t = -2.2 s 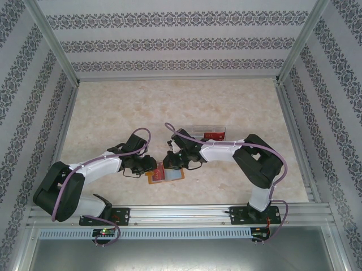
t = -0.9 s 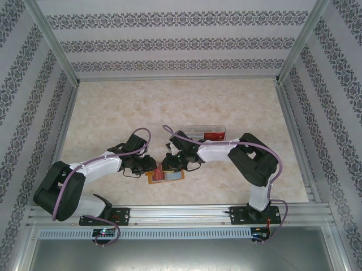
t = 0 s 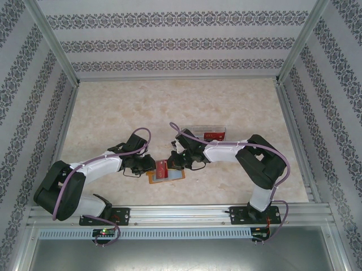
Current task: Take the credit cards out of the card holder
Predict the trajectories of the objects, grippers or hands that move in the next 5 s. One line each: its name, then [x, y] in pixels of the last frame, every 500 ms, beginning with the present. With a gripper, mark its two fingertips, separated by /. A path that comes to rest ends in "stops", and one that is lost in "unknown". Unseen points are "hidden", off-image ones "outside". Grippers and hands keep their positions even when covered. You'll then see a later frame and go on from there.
red VIP card: [162, 169] [161, 171] [161, 171] [163, 169] [170, 163] [178, 157] [184, 152] hidden hidden hidden hidden
robot's left gripper: [152, 169]/[155, 168] [152, 169]/[154, 168] [152, 169]/[153, 168] [152, 168]/[153, 168] [152, 169]/[153, 168] [150, 169]/[154, 167] [150, 158]/[159, 155] [147, 154]/[163, 148] stops
robot's right gripper: [168, 168]/[168, 168] [166, 168]/[168, 169] [166, 169]/[166, 169] [168, 169]/[168, 169] [175, 168]/[175, 168] [181, 167]/[181, 167] [191, 149]/[191, 149] [211, 139]/[211, 139] [217, 138]/[217, 138] [216, 137]/[216, 137] [216, 137]/[216, 135]

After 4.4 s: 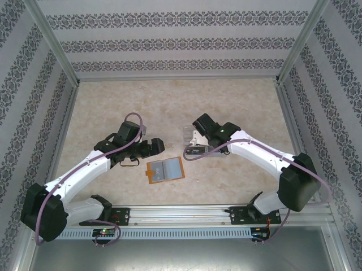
robot's left gripper: [146, 153]/[163, 148] [146, 153]/[163, 148] [145, 153]/[162, 148] [145, 153]/[162, 148] [145, 161]/[157, 156] [144, 169]/[153, 165] [147, 170]/[155, 166] [149, 169]/[156, 166] [151, 169]/[158, 166] [154, 169]/[162, 165] [153, 169]/[169, 161]
robot's right gripper: [217, 137]/[217, 137] [216, 136]/[216, 136] [217, 132]/[218, 128] [218, 127]/[219, 124] [202, 132]/[202, 131] [186, 165]/[187, 165] [182, 170]/[182, 170] stops

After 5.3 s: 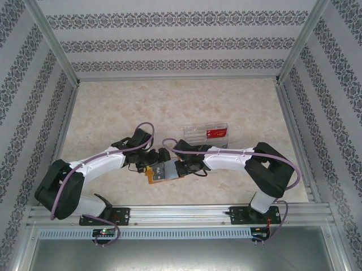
black VIP card: [159, 171] [158, 171] [158, 171] [159, 171] [160, 171] [160, 171] [161, 171] [161, 171] [161, 171] [163, 169] [167, 168]
robot's left gripper: [151, 167]/[168, 160] [150, 165]/[165, 160] [148, 171]/[151, 170] stops
robot's right gripper: [181, 170]/[182, 170] [182, 170]/[182, 169] [176, 163]/[177, 163] [167, 170]/[168, 169] [165, 171]/[167, 171] [166, 170]/[168, 170] [167, 170]/[169, 170] [165, 171]/[168, 171] [168, 170]/[168, 170] [169, 169]/[172, 169] [172, 167]/[172, 167]

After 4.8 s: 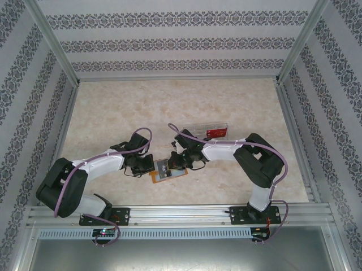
black VIP card: [164, 169] [171, 166] [177, 162] hidden hidden hidden hidden hidden hidden hidden hidden
robot's left gripper: [153, 170]/[153, 170] [153, 170]/[153, 170] [153, 170]/[153, 170] [152, 165]/[155, 164] [141, 154]/[158, 149] [133, 155]/[152, 149] [131, 156]/[149, 151] [130, 157]/[148, 151] [129, 157]/[147, 152] [135, 163]/[149, 158] [147, 164]/[151, 162]
robot's right gripper: [170, 168]/[170, 168] [177, 164]/[178, 164] [181, 164]/[182, 164] [191, 147]/[191, 147] [205, 148]/[205, 147] [203, 148]/[203, 148] [203, 147]/[203, 147] [202, 148]/[202, 144] [203, 137]/[204, 134] [193, 141]/[193, 140] [190, 160]/[190, 160]

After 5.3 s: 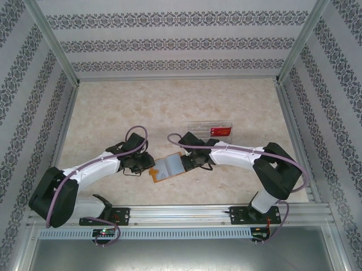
robot's left gripper: [149, 167]/[153, 165] [150, 169]/[154, 167] [153, 168]/[156, 166] [154, 168]/[163, 164] [155, 167]/[166, 163] [151, 166]/[164, 161] [152, 168]/[165, 163] [149, 166]/[162, 161] [151, 167]/[164, 162] [152, 168]/[165, 163] [156, 167]/[168, 162]

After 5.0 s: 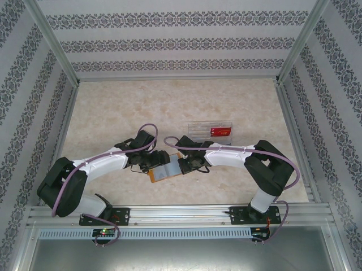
robot's left gripper: [156, 167]/[168, 162] [152, 165]/[165, 161] [151, 165]/[164, 161] [151, 167]/[164, 162] [154, 167]/[167, 162] [159, 165]/[171, 160] [169, 162]/[180, 159] [163, 158]/[172, 155] [152, 170]/[155, 169] [155, 172]/[157, 171] [155, 172]/[157, 171]
robot's right gripper: [185, 167]/[185, 167] [185, 167]/[185, 167] [185, 167]/[185, 167] [185, 167]/[185, 167] [185, 167]/[185, 167] [185, 167]/[185, 167] [189, 164]/[189, 164] [185, 165]/[186, 164] [170, 165]/[170, 165] [167, 166]/[168, 166] [166, 166]/[168, 166]

